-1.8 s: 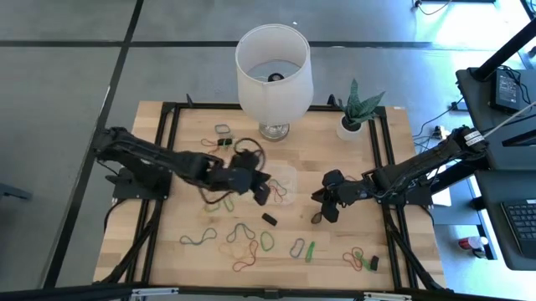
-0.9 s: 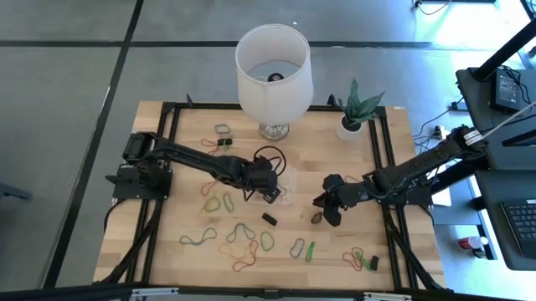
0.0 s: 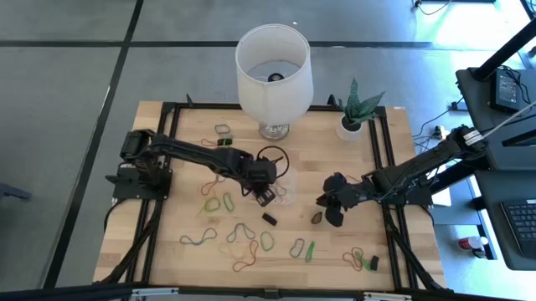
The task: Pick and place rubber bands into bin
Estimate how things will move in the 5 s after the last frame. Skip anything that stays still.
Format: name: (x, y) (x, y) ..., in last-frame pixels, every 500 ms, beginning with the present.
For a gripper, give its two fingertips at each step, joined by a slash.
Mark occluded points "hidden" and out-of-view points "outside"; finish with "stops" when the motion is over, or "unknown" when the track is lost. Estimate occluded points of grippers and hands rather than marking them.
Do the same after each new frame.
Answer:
small black block: (317, 218) (317, 218) (317, 218) hidden hidden hidden hidden hidden hidden hidden (284, 186)
robot's left gripper: (261, 186)/(264, 190) (254, 191)/(255, 193) (239, 193)/(239, 193) (221, 189)/(221, 189) stops
robot's right gripper: (316, 205)/(317, 202) (317, 206)/(317, 202) (319, 210)/(320, 207) (318, 215)/(325, 210) (317, 222)/(323, 219) (305, 193)/(305, 193) (279, 177)/(279, 177) (279, 188)/(281, 185) (277, 191)/(283, 184) (282, 190)/(285, 185) (312, 200)/(312, 199)

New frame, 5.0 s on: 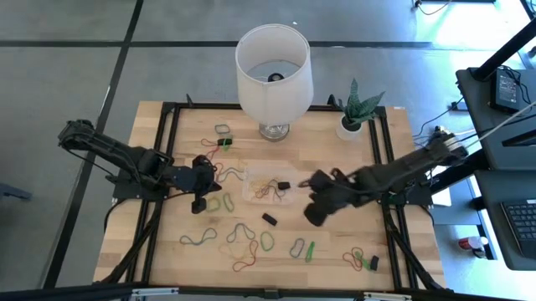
robot's left gripper: (222, 188)/(222, 188) (228, 175)/(228, 175) (229, 158)/(229, 158) (224, 151)/(225, 152) (213, 146)/(219, 149) (215, 152)/(215, 152) (226, 155)/(226, 155) (258, 160)/(259, 160) (269, 177)/(269, 177) (267, 179)/(270, 183) (274, 183)/(276, 187)
robot's right gripper: (310, 198)/(310, 197) (327, 206)/(327, 206) (335, 207)/(335, 207) (336, 205)/(336, 205) (331, 191)/(331, 190) (330, 180)/(330, 179) (337, 183)/(337, 183) (337, 182)/(337, 182) (337, 188)/(337, 188) stops

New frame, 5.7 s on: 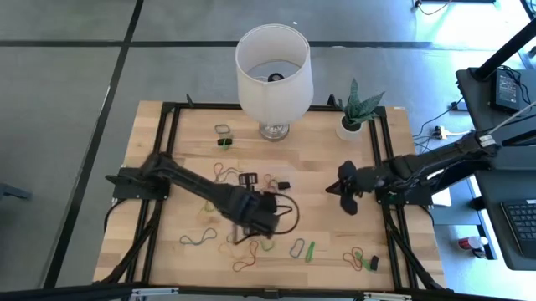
blue rubber band: (297, 247) hidden hidden hidden hidden hidden hidden hidden (264, 190) stops
robot's left gripper: (257, 199)/(257, 199) (241, 213)/(241, 213) (234, 212)/(234, 212) (235, 211)/(235, 211) (237, 210)/(237, 210) (239, 209)/(239, 209) (239, 208)/(239, 208) stops
robot's right gripper: (326, 192)/(326, 192) (309, 224)/(309, 222) (300, 242)/(300, 236) (300, 243)/(300, 240) (297, 225)/(297, 224) (280, 180)/(280, 180) (264, 179)/(264, 179) (267, 185)/(268, 183) (273, 185)/(278, 177) (293, 196)/(298, 186) (323, 220)/(325, 215)

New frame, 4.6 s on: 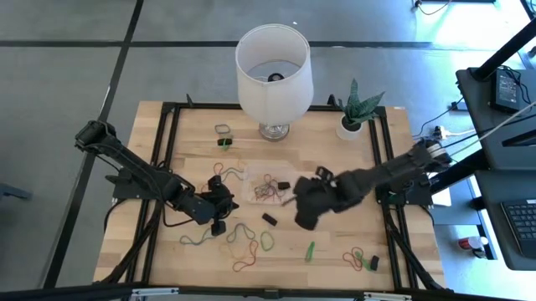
green rubber band: hidden hidden (229, 201) hidden hidden hidden hidden hidden hidden (266, 191) (266, 191)
robot's left gripper: (239, 207)/(239, 207) (241, 203)/(241, 204) (231, 196)/(232, 199) (225, 191)/(227, 197) (224, 195)/(225, 197) (226, 194)/(226, 194) (252, 171)/(252, 171) (263, 182)/(263, 182) (265, 180)/(266, 186) (269, 171)/(271, 176) (251, 171)/(251, 171)
robot's right gripper: (299, 202)/(303, 192) (329, 221)/(331, 216) (338, 216)/(338, 213) (337, 217)/(338, 213) (337, 217)/(337, 214) (337, 217)/(337, 213) (337, 216)/(337, 213) (334, 219)/(334, 215) (333, 219)/(334, 215) (331, 216)/(332, 213) (319, 212)/(320, 209)

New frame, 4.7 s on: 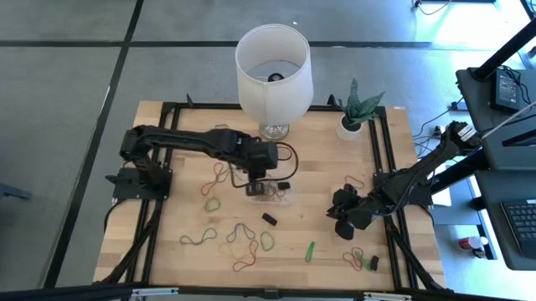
red rubber band: (353, 186) (353, 186) (353, 186) (353, 186) (353, 186) (348, 182) (308, 167) (268, 172) hidden hidden hidden
robot's left gripper: (264, 172)/(265, 173) (236, 171)/(236, 171) (220, 173)/(220, 173) (219, 173)/(219, 174) (223, 172)/(223, 172) (224, 172)/(224, 172) (224, 170)/(224, 170) (224, 168)/(224, 168) (224, 168)/(224, 168) (224, 168)/(224, 168) (224, 163)/(224, 163)
robot's right gripper: (326, 216)/(327, 213) (315, 200)/(316, 199) (326, 173)/(326, 173) (344, 188)/(351, 186) (347, 191)/(356, 189) (341, 183)/(342, 183) (309, 162)/(309, 162) (277, 170)/(277, 170) (269, 186)/(270, 185) (270, 187)/(277, 179) (301, 172)/(305, 163)

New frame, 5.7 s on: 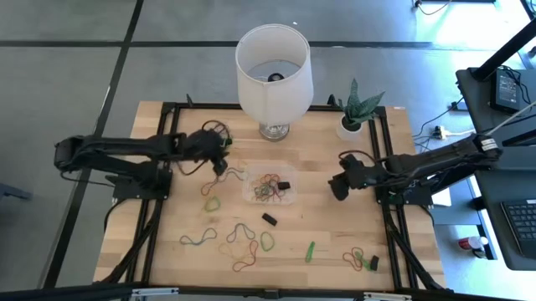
grey rubber band: (222, 129) (222, 129) (222, 129) hidden hidden hidden hidden hidden hidden hidden (264, 189)
robot's left gripper: (226, 149)/(229, 153) (217, 117)/(223, 120) (220, 121)/(225, 124) (218, 127)/(221, 129) (210, 129)/(210, 129) (221, 140)/(221, 140) (257, 158)/(257, 158) (269, 182)/(269, 182) (267, 185)/(269, 189) (254, 163)/(257, 169) (222, 163)/(222, 163)
robot's right gripper: (328, 183)/(332, 179) (327, 173)/(332, 170) (328, 161)/(334, 160) (330, 155)/(336, 154) (330, 156)/(336, 154) (329, 160)/(334, 156) (328, 163)/(333, 159) (330, 166)/(335, 162) (330, 166)/(335, 162) (328, 172)/(332, 168) (322, 180)/(323, 179)

